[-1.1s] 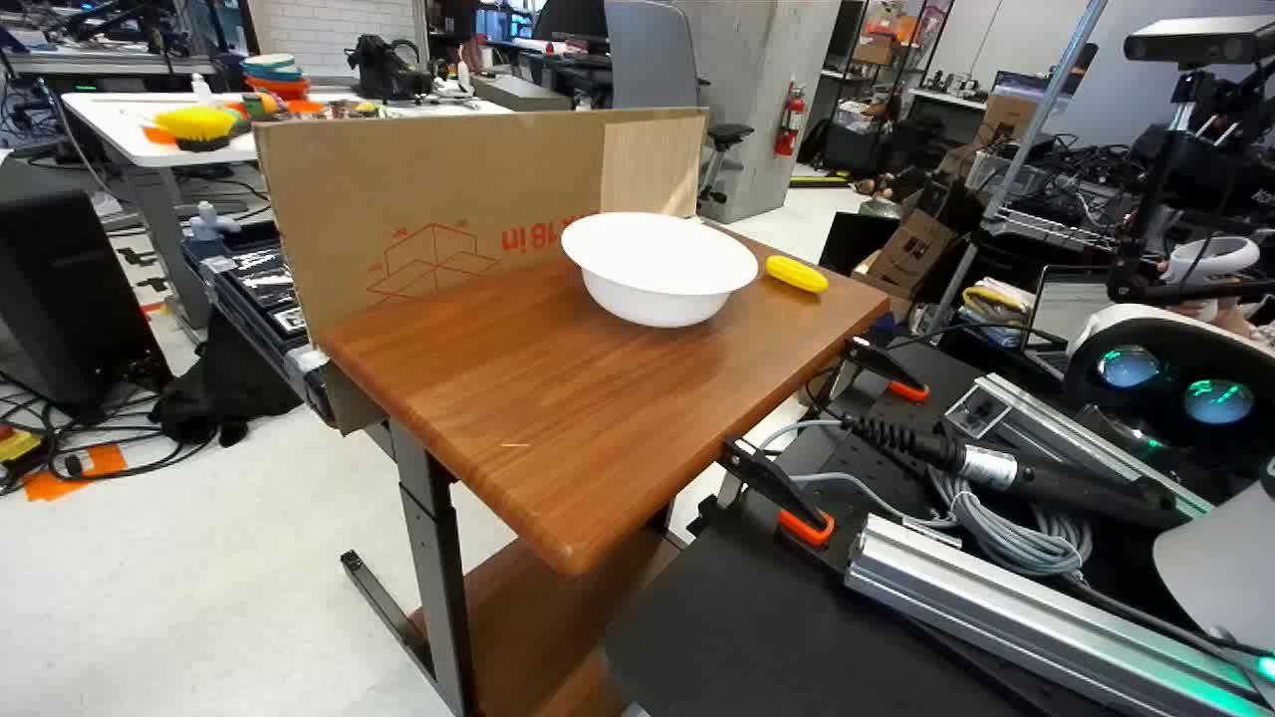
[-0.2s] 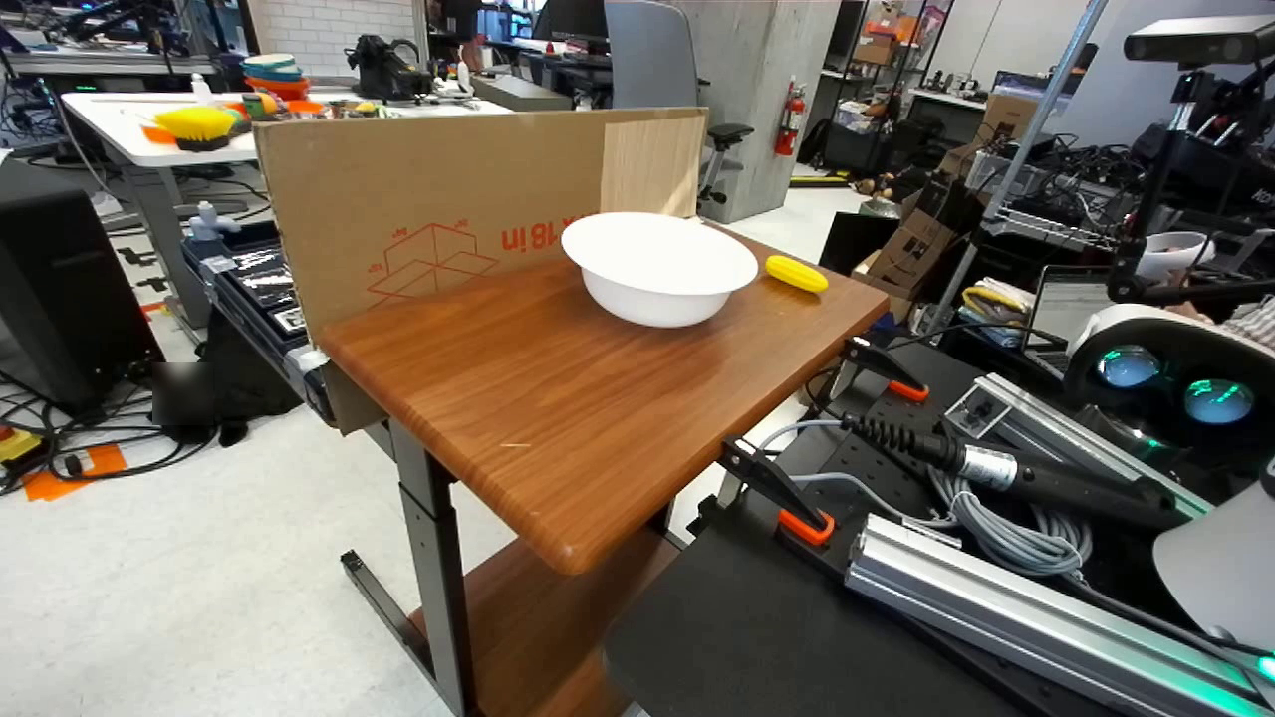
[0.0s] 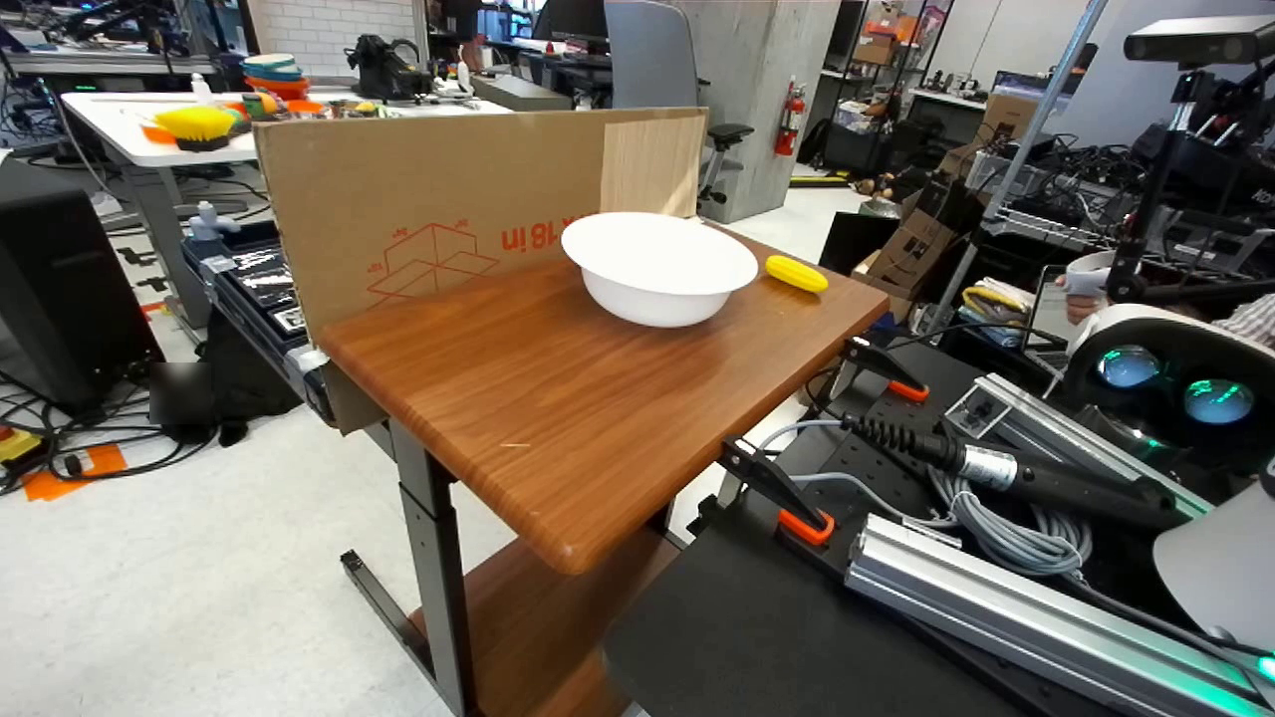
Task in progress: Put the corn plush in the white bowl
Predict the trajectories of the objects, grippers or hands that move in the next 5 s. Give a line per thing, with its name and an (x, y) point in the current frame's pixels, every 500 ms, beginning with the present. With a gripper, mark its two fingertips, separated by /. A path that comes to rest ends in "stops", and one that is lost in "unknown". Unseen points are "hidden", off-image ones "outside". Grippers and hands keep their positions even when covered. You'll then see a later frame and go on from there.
yellow corn plush: (797, 275) (797, 275) (797, 275) (797, 275) (797, 275) (798, 275) (799, 275) (790, 243) (768, 193) (716, 177) (727, 228)
gripper: outside (900, 46)/(842, 36) (830, 135)/(777, 131) (831, 184)/(786, 188) (829, 218)/(788, 229) (817, 251)/(777, 268) (808, 269)/(781, 281) (799, 269)/(786, 274) (768, 184)/(753, 187) (709, 179)/(695, 184) (729, 234)/(717, 242)

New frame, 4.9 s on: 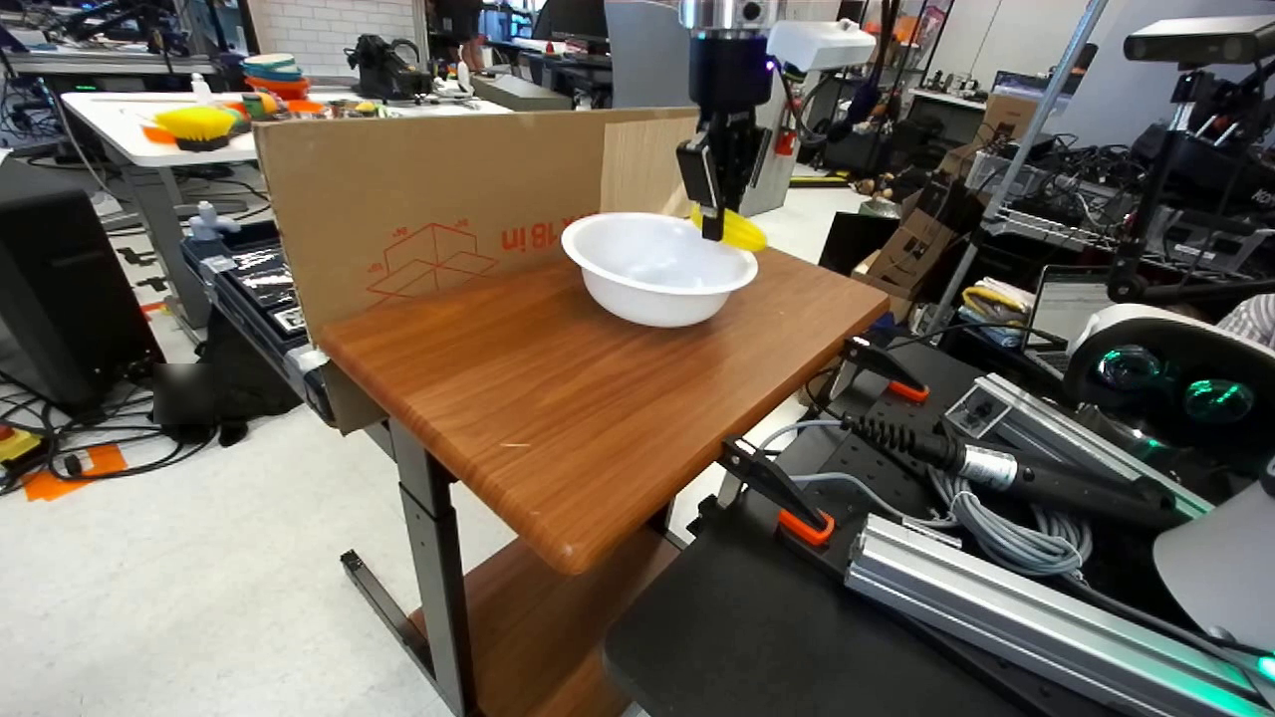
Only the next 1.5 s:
yellow corn plush: (729, 227) (716, 235) (670, 266) hidden
gripper: (726, 228)/(713, 236) (716, 237)/(703, 245) (680, 220)/(658, 229) (682, 202)/(634, 222)

